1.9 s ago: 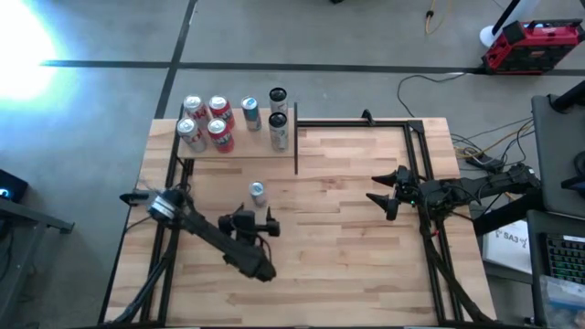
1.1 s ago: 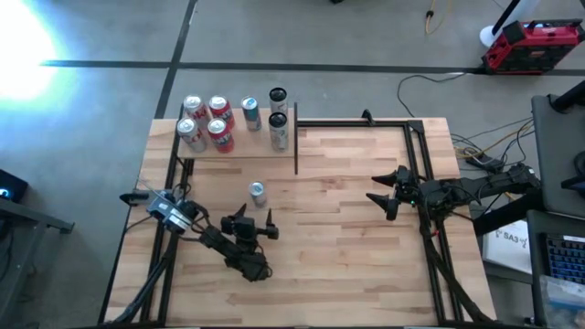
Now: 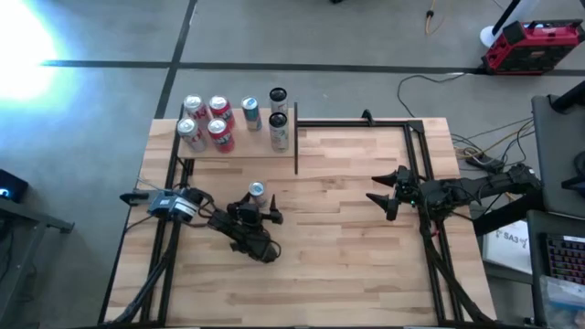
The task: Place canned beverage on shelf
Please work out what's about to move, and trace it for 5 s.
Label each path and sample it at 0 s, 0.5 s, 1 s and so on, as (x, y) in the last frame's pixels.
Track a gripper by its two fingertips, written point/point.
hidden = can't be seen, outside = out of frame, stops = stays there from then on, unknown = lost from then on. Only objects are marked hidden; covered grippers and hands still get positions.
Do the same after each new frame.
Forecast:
slim blue and silver can: (258, 194) (259, 193) (260, 192) (259, 188) (254, 171) (250, 156) (250, 153) (250, 149) (250, 146) stops
robot's left gripper: (253, 191)/(274, 195) (253, 193)/(269, 195) (256, 193)/(268, 195) (257, 189)/(269, 190) (251, 174)/(264, 176) (249, 154)/(261, 154) (247, 148)/(259, 147) (247, 146)/(260, 146) (246, 143)/(258, 143) stops

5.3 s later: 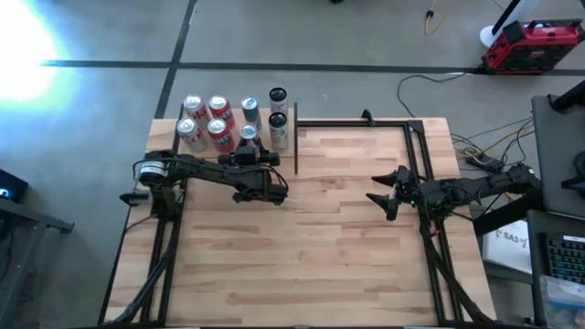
robot's left gripper: (244, 139)/(259, 138) (243, 139)/(260, 138) (244, 138)/(261, 136) (243, 136)/(260, 135) (242, 141)/(260, 140) (242, 149)/(259, 148) (247, 153)/(257, 153) (248, 153)/(257, 153) (248, 149)/(256, 149) (247, 145)/(256, 145) (250, 153)/(258, 153)

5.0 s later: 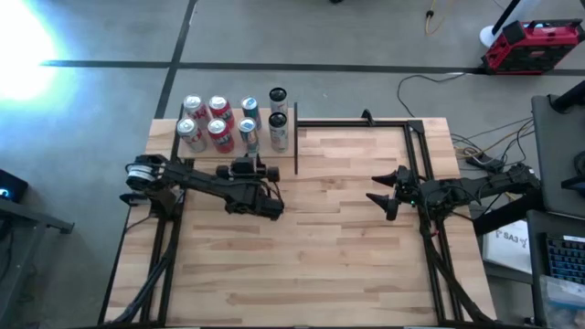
robot's left gripper: (250, 153)/(258, 153) (250, 164)/(259, 164) (252, 174)/(260, 176) (252, 175)/(258, 181) (239, 178)/(243, 183) (232, 181)/(235, 185) (230, 179)/(232, 183) stops

